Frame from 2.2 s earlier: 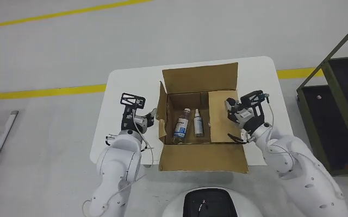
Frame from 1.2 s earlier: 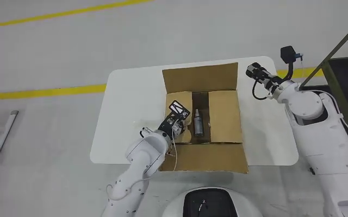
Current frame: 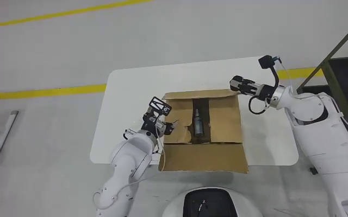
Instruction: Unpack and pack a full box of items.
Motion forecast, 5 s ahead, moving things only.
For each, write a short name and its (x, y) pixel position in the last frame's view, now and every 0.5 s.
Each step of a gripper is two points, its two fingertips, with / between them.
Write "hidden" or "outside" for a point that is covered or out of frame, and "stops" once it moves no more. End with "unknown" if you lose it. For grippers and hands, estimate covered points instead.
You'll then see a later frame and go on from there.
brown cardboard box: (203, 130) (203, 130) (203, 130) (204, 128) (204, 124) (204, 121) stops
robot's left gripper: (150, 105)/(179, 123) (131, 104)/(164, 120) (129, 107)/(160, 126) (124, 136)/(149, 158) (145, 133)/(167, 161) (145, 112)/(171, 138) (144, 107)/(170, 128) (135, 108)/(164, 127) (125, 119)/(154, 135) (132, 123)/(160, 137) (141, 116)/(169, 127)
robot's right gripper: (229, 82)/(229, 82) (219, 99)/(219, 99) (217, 101)/(217, 101) (217, 102)/(217, 102) (217, 102)/(217, 102) (221, 90)/(222, 90) (217, 99)/(217, 99) (211, 106)/(211, 106) (209, 108)/(209, 108) stops

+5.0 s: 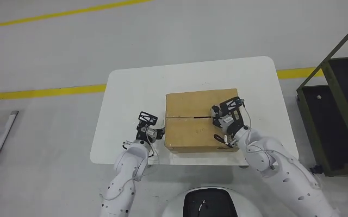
robot's left gripper: (141, 116)/(169, 127) (138, 109)/(168, 116) (137, 96)/(169, 105) (153, 77)/(187, 94) (186, 77)/(215, 101) (210, 79)/(236, 108) (172, 78)/(203, 98) (130, 113)/(135, 114) (116, 124)/(125, 124) (113, 120)/(148, 127) (119, 115)/(154, 124)
robot's right gripper: (210, 109)/(211, 109) (210, 108)/(210, 108) (209, 108)/(209, 108) (217, 103)/(217, 103) (256, 94)/(258, 94) (274, 98)/(278, 98) (268, 94)/(268, 94) (206, 105)/(206, 105) (171, 116)/(171, 115) (181, 112)/(181, 112) (198, 107)/(198, 107)

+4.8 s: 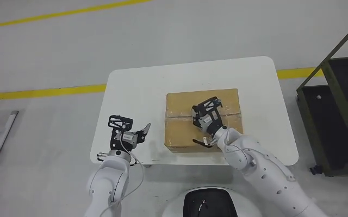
robot's left gripper: (117, 117)/(151, 125) (122, 112)/(157, 121) (130, 107)/(164, 117) (127, 114)/(135, 115) (119, 119)/(122, 119) (124, 115)/(131, 115) (128, 114)/(131, 114) (128, 113)/(129, 113) (115, 117)/(116, 117) (121, 117)/(121, 117) (127, 113)/(128, 113)
robot's right gripper: (191, 109)/(192, 109) (211, 103)/(211, 103) (239, 102)/(239, 102) (210, 101)/(211, 101) (173, 114)/(174, 114) (195, 111)/(196, 111) (216, 108)/(216, 108) (234, 101)/(234, 101) (172, 113)/(173, 113) (192, 109)/(192, 109) (225, 105)/(226, 105)

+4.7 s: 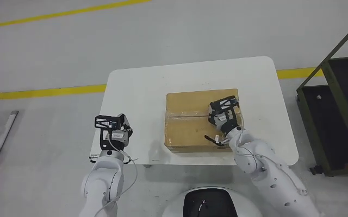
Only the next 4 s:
brown cardboard box: (203, 121) (205, 121) (206, 122) (202, 122) (195, 122) stops
robot's left gripper: (125, 115)/(125, 115) (128, 112)/(128, 113) (129, 112)/(129, 112) (132, 111)/(133, 111) (138, 112)/(138, 112) (142, 117)/(142, 118) (129, 120)/(157, 123) (124, 121)/(160, 125) (124, 121)/(160, 125)
robot's right gripper: (209, 105)/(209, 105) (231, 106)/(231, 106) (237, 96)/(237, 96) (257, 105)/(258, 105) (240, 107)/(240, 107) (261, 112)/(262, 112) (247, 127)/(284, 114) stops

